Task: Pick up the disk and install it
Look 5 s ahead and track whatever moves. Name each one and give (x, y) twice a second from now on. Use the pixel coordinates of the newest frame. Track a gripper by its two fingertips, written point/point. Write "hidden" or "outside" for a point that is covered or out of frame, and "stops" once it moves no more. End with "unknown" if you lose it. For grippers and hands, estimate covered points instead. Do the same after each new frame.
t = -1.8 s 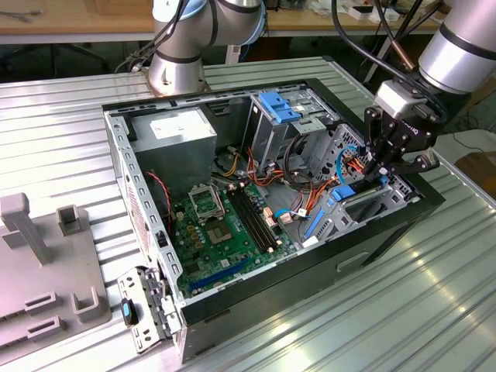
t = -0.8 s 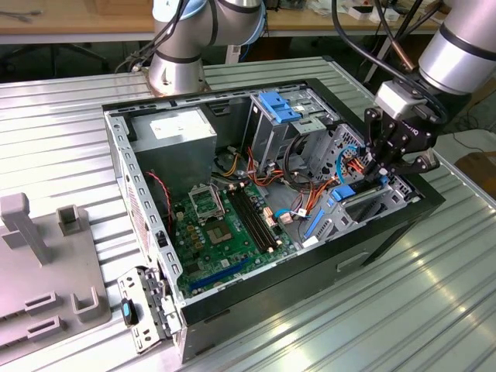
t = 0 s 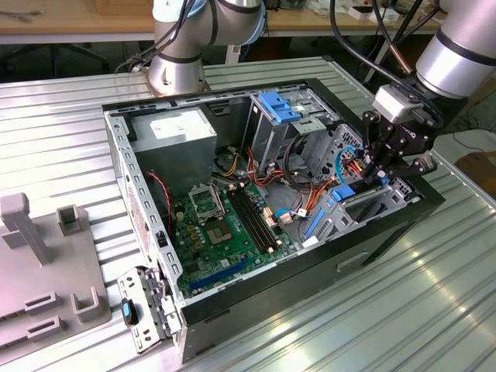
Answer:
gripper: (370, 174)/(373, 177) (370, 174)/(373, 178) (372, 167)/(378, 174) (375, 170)/(376, 170) (376, 170)/(376, 170) (383, 159)/(383, 160) (391, 158)/(392, 158) (391, 151)/(391, 151) (387, 148)/(389, 149) (376, 138)/(389, 149) (366, 136)/(381, 149)

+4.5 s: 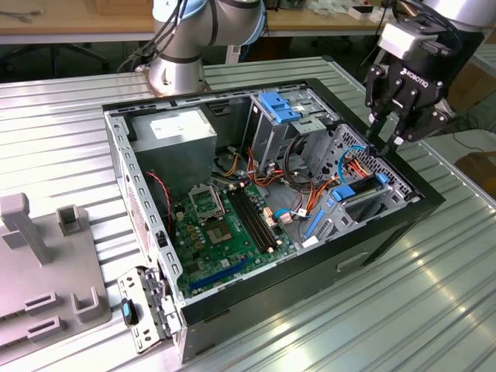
gripper: (376, 138)/(389, 149) (366, 136)/(381, 149) (369, 142)/(384, 153) (374, 146)/(390, 156) (367, 147)/(384, 157) (367, 145)/(384, 153) (367, 145)/(384, 154) (366, 145)/(383, 154) stops

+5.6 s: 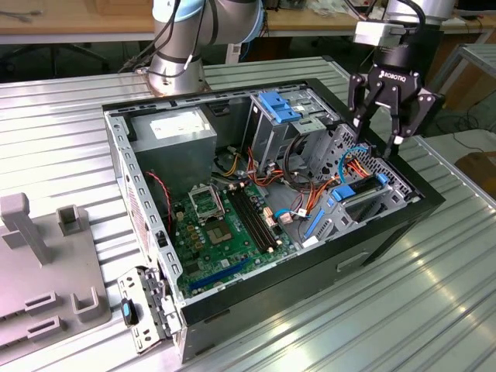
blue SATA data cable: (350, 157) (350, 157) (350, 157) (348, 156) (345, 154) (345, 158) (346, 161) (346, 162) (346, 163) stops
gripper: (361, 139)/(392, 154) (366, 144)/(385, 153) (373, 149)/(377, 150) (371, 148)/(375, 150) (364, 146)/(367, 149) (364, 155)/(367, 157) (367, 159)/(370, 162) (369, 163)/(372, 166) (368, 164)/(371, 167) (366, 168)/(369, 170) (364, 168)/(367, 171)

